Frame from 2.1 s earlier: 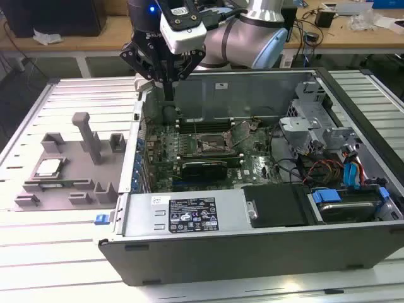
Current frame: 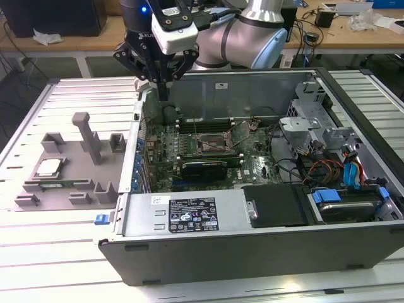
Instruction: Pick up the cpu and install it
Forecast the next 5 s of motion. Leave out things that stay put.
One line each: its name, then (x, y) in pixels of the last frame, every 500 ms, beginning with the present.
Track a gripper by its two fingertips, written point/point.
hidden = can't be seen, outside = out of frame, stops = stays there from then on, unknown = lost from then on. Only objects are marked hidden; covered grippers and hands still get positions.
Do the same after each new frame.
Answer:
gripper: (166, 99)/(166, 99) (163, 99)/(162, 99) (159, 99)/(159, 99) (154, 99)/(154, 99) (147, 99)/(147, 99) (141, 99)/(140, 99) (132, 99)/(132, 99) (120, 99)/(120, 99) (110, 99)/(110, 99) (101, 100)/(101, 100) (92, 100)/(92, 100)

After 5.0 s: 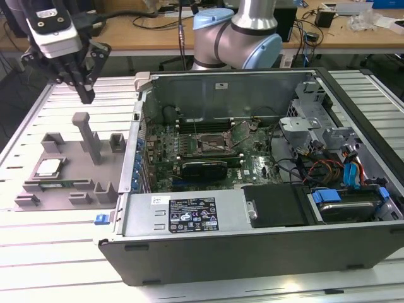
gripper: (92, 100)/(92, 100) (81, 100)/(80, 100) (72, 100)/(72, 100) (64, 101)/(63, 101) (50, 103)/(50, 103) (47, 106)/(47, 106) (47, 109)/(46, 109) (46, 112)/(46, 112) (43, 115)/(43, 115) (41, 118)/(41, 118) (41, 121)/(41, 121)

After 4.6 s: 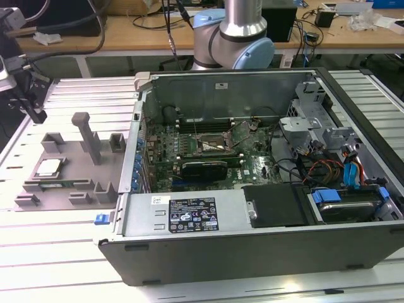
gripper: (41, 119)/(41, 119) (41, 122)/(41, 122) (38, 125)/(37, 125) (37, 125)/(37, 125) (37, 125)/(37, 125) (37, 125)/(37, 125) (38, 126)/(37, 126) (37, 128)/(36, 128) (36, 130)/(36, 130) (36, 133)/(36, 133) (35, 136)/(34, 136)

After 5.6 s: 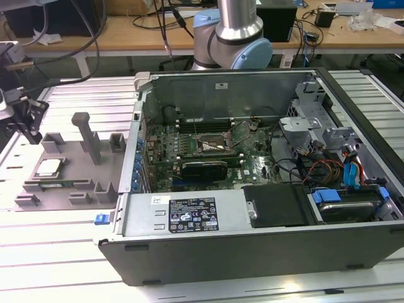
gripper: (36, 140)/(36, 140) (38, 146)/(38, 146) (41, 152)/(41, 152) (42, 157)/(42, 157) (45, 162)/(44, 162) (45, 163)/(45, 163) (46, 165)/(46, 165) (46, 165)/(46, 165) (46, 165)/(46, 165) (52, 165)/(40, 165) (57, 164)/(34, 164)

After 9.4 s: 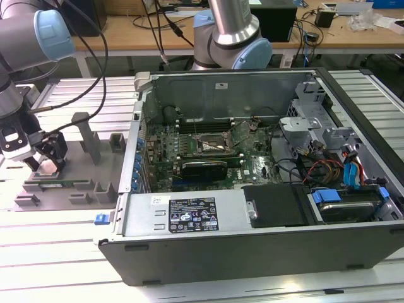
square silver CPU: (49, 167) (49, 167) (49, 167) (49, 167) (48, 166) (47, 166) (45, 163) (43, 160) (40, 157) (39, 155) (36, 152)
gripper: (60, 166)/(36, 167) (61, 166)/(36, 167) (60, 166)/(37, 167) (59, 167)/(39, 167) (58, 166)/(39, 167) (58, 166)/(39, 166) (57, 164)/(37, 164) (55, 160)/(35, 161) (53, 157)/(33, 158) (51, 154)/(31, 155) (49, 150)/(28, 151)

